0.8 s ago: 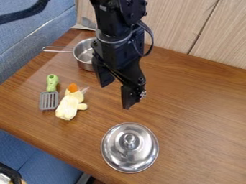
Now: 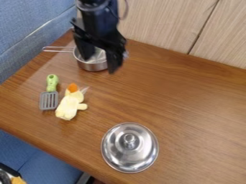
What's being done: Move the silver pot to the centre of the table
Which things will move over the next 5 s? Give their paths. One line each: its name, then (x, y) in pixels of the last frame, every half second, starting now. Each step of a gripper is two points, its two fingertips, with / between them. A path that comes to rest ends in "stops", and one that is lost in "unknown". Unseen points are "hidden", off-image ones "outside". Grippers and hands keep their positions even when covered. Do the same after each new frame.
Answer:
silver pot with wire handle: (93, 54) (93, 54) (93, 54) (93, 54) (95, 53) (101, 51) (106, 49) (131, 58) (168, 88) (182, 107) (178, 114)
black robot gripper: (87, 58)/(113, 71) (70, 38)/(93, 47) (66, 38)/(88, 45) (71, 43)/(88, 49) (75, 46)/(89, 50) (81, 44)/(90, 48) (86, 43)/(91, 45) (109, 50)/(112, 52) (145, 77)/(148, 79) (160, 93)/(164, 96) (157, 100)/(161, 103)

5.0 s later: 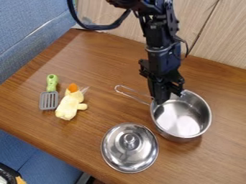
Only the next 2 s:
black robot gripper: (157, 100)/(161, 103) (157, 101)/(164, 105) (148, 93)/(170, 106) (147, 81)/(170, 95) (147, 69)/(170, 83)

